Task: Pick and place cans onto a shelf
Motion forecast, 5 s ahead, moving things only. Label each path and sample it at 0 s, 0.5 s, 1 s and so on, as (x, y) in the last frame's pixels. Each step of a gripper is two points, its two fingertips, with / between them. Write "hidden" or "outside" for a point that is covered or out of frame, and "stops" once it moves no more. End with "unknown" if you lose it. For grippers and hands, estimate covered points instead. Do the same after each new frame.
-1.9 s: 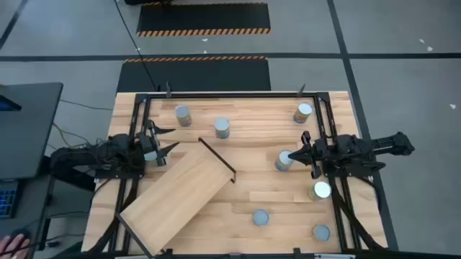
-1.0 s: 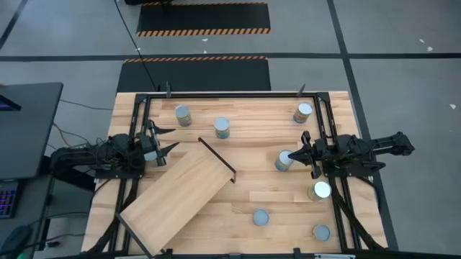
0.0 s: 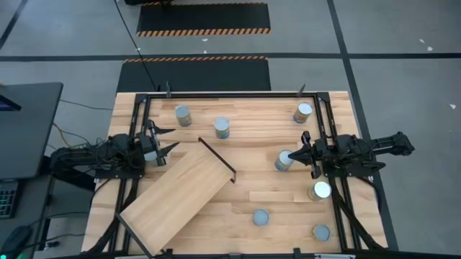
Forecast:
short blue can: (261, 217) (261, 217) (261, 217) (261, 217) (261, 217) (261, 217) (261, 217) hidden hidden (255, 216) (230, 202)
robot's right gripper: (288, 157)/(288, 156) (288, 153)/(288, 152) (306, 138)/(306, 137) (310, 136)/(309, 135) (269, 156)/(269, 156) (259, 186)/(259, 186) (263, 222)/(259, 209) (265, 227)/(257, 208) (263, 223)/(256, 206) (267, 224)/(255, 214) (233, 206)/(221, 196)

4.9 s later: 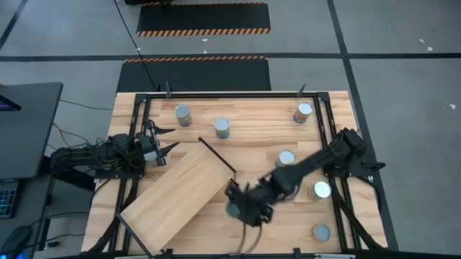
short blue can: (234, 209) (215, 177) (214, 179) (213, 181) (212, 182) (212, 181) (214, 178) stops
robot's right gripper: (242, 213)/(229, 204) (222, 183)/(211, 171) (222, 182)/(211, 168) (221, 188)/(209, 171) (213, 200)/(208, 184) (216, 190)/(213, 182) (219, 185)/(215, 178) (220, 182)/(216, 176) (222, 189)/(219, 181) (243, 204)/(240, 196) (263, 196)/(261, 188)

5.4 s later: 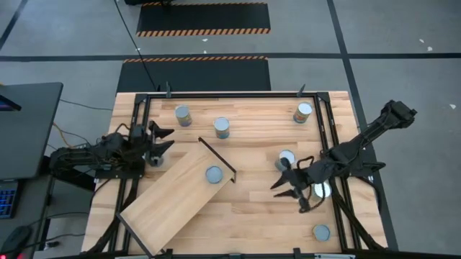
short blue can: (321, 232) hidden hidden hidden hidden hidden hidden hidden hidden hidden (246, 217)
robot's left gripper: (174, 130)/(174, 141) (172, 136)/(169, 149) (173, 137)/(170, 148) (173, 136)/(170, 147) (173, 136)/(170, 148) (173, 136)/(170, 148) (174, 139)/(170, 151) (186, 151)/(180, 165) (213, 158)/(208, 173) (234, 184)/(230, 200) (253, 203)/(250, 219)
robot's right gripper: (273, 195)/(270, 188) (287, 203)/(288, 197) (319, 244)/(324, 233) (321, 243)/(325, 223) (324, 242)/(324, 223) (305, 239)/(305, 224) (262, 215)/(259, 201) (265, 222)/(261, 207) (251, 227)/(246, 210) (265, 224)/(263, 206) (260, 229)/(259, 211)

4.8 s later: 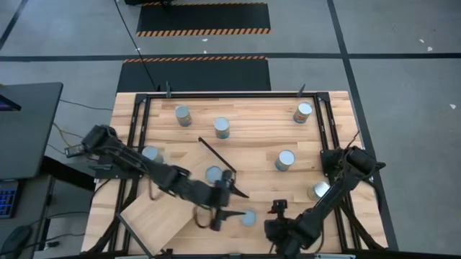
robot's left gripper: (249, 198)/(246, 214) (248, 211)/(245, 229) (251, 213)/(250, 231) (251, 206)/(252, 223) (249, 209)/(249, 226) (249, 209)/(249, 225) (250, 213)/(250, 229) (252, 216)/(251, 233) (247, 213)/(247, 230) (248, 218)/(247, 230) (247, 212)/(246, 232)
robot's right gripper: (268, 230)/(267, 211) (249, 228)/(248, 209) (272, 227)/(272, 208) stops

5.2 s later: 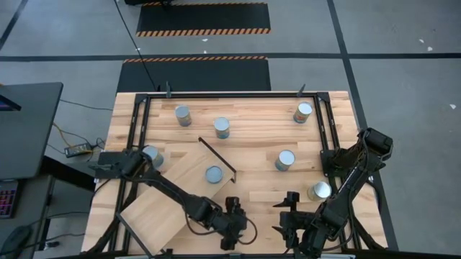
short blue can: (239, 220) (238, 221) (238, 222) (237, 213) (235, 191) (199, 161) (195, 157) stops
robot's left gripper: (244, 215)/(243, 235) (243, 213)/(242, 232) (241, 212)/(240, 230) (244, 213)/(243, 228) (232, 181)/(236, 198) (191, 151)/(201, 163) (193, 151)/(204, 162) (196, 152)/(205, 163) (194, 150)/(205, 165) (195, 148)/(205, 164) (217, 167)/(223, 187)
robot's right gripper: (273, 226)/(273, 207) (273, 227)/(273, 207) (272, 227)/(273, 207) (272, 227)/(273, 207) (272, 228)/(273, 208) (272, 228)/(273, 208) (270, 226)/(271, 206) (270, 226)/(270, 207) (270, 228)/(271, 208) (269, 220)/(271, 200) (286, 179)/(291, 161)

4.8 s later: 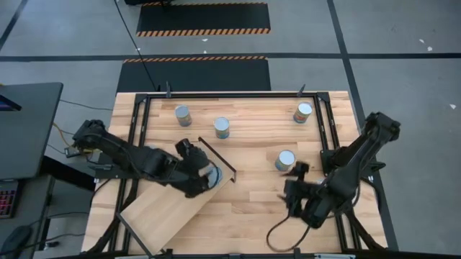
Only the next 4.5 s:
tall can with blue label: (285, 160) (285, 160) (285, 160) (284, 165) (270, 188) (251, 214) (241, 219) (237, 220) stops
robot's left gripper: (206, 154)/(214, 172) (221, 183)/(223, 204) (218, 195)/(218, 217) (217, 195)/(218, 218) (223, 202)/(223, 225) (228, 217)/(228, 240) (228, 215)/(228, 238) (236, 217)/(235, 238) (234, 212)/(234, 233) (235, 211)/(235, 231)
robot's right gripper: (278, 194)/(282, 174) (286, 165)/(295, 148) (277, 161)/(288, 147) (279, 165)/(289, 153) (267, 192)/(270, 176) (243, 232)/(243, 213) (232, 233)/(232, 211) (254, 231)/(254, 209) (244, 231)/(243, 212) (244, 230)/(242, 211)

